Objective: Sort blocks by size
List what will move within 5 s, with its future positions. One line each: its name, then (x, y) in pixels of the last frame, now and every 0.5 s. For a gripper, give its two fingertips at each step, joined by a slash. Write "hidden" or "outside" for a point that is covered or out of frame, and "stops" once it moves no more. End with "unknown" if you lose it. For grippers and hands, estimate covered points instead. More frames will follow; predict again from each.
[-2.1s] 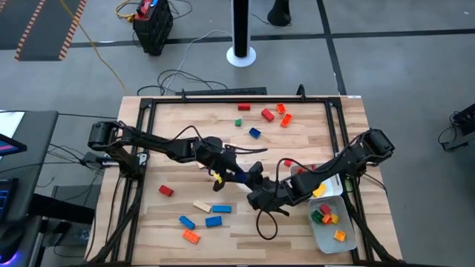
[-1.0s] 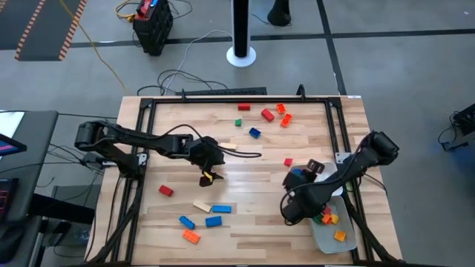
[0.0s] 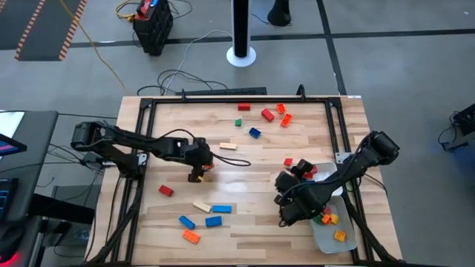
orange block: (207, 165) hidden hidden hidden (248, 167) (277, 168) (298, 171) (301, 173) hidden hidden hidden
robot's left gripper: (209, 156)/(207, 170) (211, 157)/(206, 169) (211, 158)/(205, 168) (213, 160)/(210, 165) (254, 166)/(252, 172) (284, 168)/(282, 174) (302, 169)/(300, 177) (295, 168)/(292, 181) (246, 179)/(244, 190) (215, 203)/(213, 215) (212, 211)/(211, 222)
robot's right gripper: (280, 177)/(286, 167) (269, 173)/(274, 163) (267, 174)/(272, 164) (273, 178)/(278, 168) (281, 174)/(288, 164) (287, 172)/(294, 162) (291, 171)/(296, 164) (292, 174)/(296, 167) (294, 180)/(298, 173) (290, 169)/(295, 162) (289, 159)/(294, 153)

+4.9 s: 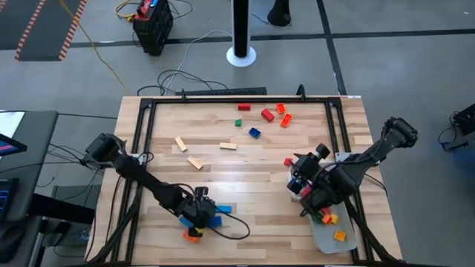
blue block: (214, 221) (214, 223) (214, 223) (217, 211) (220, 203) (224, 198) (249, 181) (278, 175) (296, 174) (303, 178) (304, 179)
long light blue block: (222, 209) (222, 209) (222, 209) (225, 201) (226, 198) (231, 194) stops
robot's left gripper: (212, 209)/(211, 220) (211, 213)/(210, 224) (214, 219)/(212, 230) (213, 202)/(212, 212) (217, 195)/(215, 205) (218, 197)/(217, 203) (249, 179)/(248, 185) (278, 173)/(278, 180) (298, 172)/(297, 179) (301, 167)/(300, 178) (275, 158)/(274, 168)
robot's right gripper: (288, 160)/(294, 154) (288, 158)/(294, 151) (288, 158)/(293, 151) (288, 157)/(293, 151) (288, 158)/(293, 151) (288, 158)/(294, 152) (293, 149)/(300, 143) (295, 154)/(300, 148) (298, 161)/(303, 155) (300, 162)/(303, 157) (300, 171)/(304, 166)

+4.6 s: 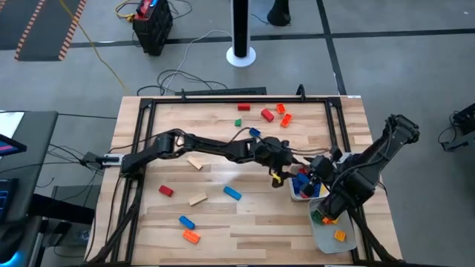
small green block: (238, 122) (238, 122) (238, 122) (238, 122) (238, 122) (238, 122) (238, 122) (238, 122) hidden (284, 169) (293, 185)
robot's left gripper: (300, 165)/(299, 176) (265, 156)/(264, 166) (221, 155)/(222, 164) (224, 138)/(226, 146) (234, 119)/(235, 130) (240, 117)/(240, 128) (240, 120)/(240, 130) (240, 122)/(240, 127) (258, 136)/(257, 142) (288, 169)/(286, 175) (300, 190)/(298, 196)
robot's right gripper: (300, 163)/(304, 158) (297, 169)/(301, 163) (260, 152)/(263, 146) (250, 156)/(255, 147) (252, 170)/(256, 159) (254, 177)/(257, 166) (254, 178)/(257, 167) (259, 176)/(262, 165) (281, 167)/(287, 158) (307, 162)/(314, 156) (313, 159)/(319, 155)

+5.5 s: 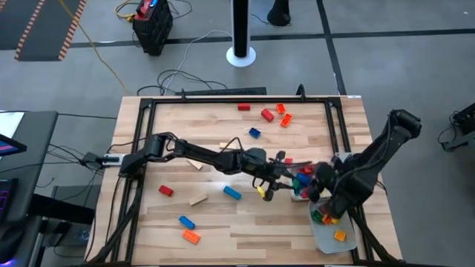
small green block: (295, 184) (278, 172) (264, 172) (263, 177) (262, 181) hidden hidden hidden hidden hidden hidden
robot's left gripper: (298, 182)/(296, 188) (280, 169)/(279, 175) (266, 170)/(264, 175) (265, 174)/(263, 179) (265, 178)/(262, 184) (265, 178)/(262, 184) (265, 179)/(262, 185) (265, 170)/(261, 179) (257, 164)/(255, 173) (232, 153)/(232, 162) (221, 166)/(218, 175)
robot's right gripper: (305, 175)/(310, 169) (292, 186)/(296, 179) (265, 188)/(267, 178) (261, 184)/(262, 174) (260, 184)/(261, 174) (255, 181)/(256, 171) (255, 180)/(255, 172) (261, 176)/(262, 168) (291, 203)/(294, 192) (324, 222)/(331, 213) (317, 219)/(326, 207)

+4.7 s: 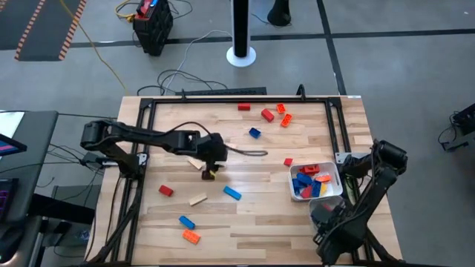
long light blue block: (232, 193) (232, 193) (232, 193) (233, 192) (238, 187) (258, 179) (257, 178) (235, 169) (229, 169) (228, 171) (227, 174)
robot's left gripper: (224, 157)/(222, 166) (225, 170)/(222, 179) (232, 186)/(228, 195) (228, 188)/(225, 194) (234, 183)/(233, 188) (255, 175)/(255, 180) (255, 174)/(255, 179) (229, 166)/(229, 172) (223, 168)/(223, 174) stops
robot's right gripper: (326, 225)/(335, 214) (291, 207)/(299, 194) (281, 207)/(287, 193) (281, 206)/(288, 193) (282, 207)/(288, 194) (270, 186)/(281, 174) (266, 189)/(276, 177) (246, 184)/(251, 170) (230, 177)/(234, 163) (225, 183)/(227, 167) (224, 179)/(225, 167)

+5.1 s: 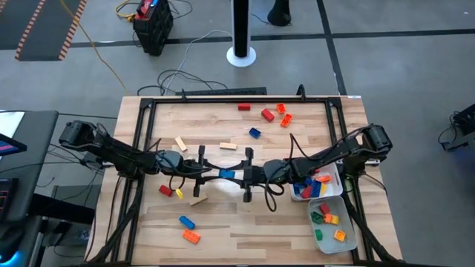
long light blue block: (227, 174) (248, 178) hidden hidden hidden hidden (301, 173) (301, 173) (301, 173) (301, 173) hidden
robot's left gripper: (224, 171)/(224, 177) (222, 164)/(222, 176) (220, 166)/(219, 177) (216, 166)/(216, 177) (215, 166)/(215, 177) (213, 164)/(213, 175) (207, 165)/(206, 175) (195, 157)/(196, 168) stops
robot's right gripper: (224, 177)/(224, 169) (242, 181)/(242, 174) (292, 173)/(294, 168) (297, 174)/(301, 168) (287, 168)/(294, 157) (281, 163)/(287, 152) (288, 166)/(293, 155) (288, 167)/(292, 156) (290, 168)/(294, 157) (290, 161)/(292, 155) (302, 182)/(306, 176)

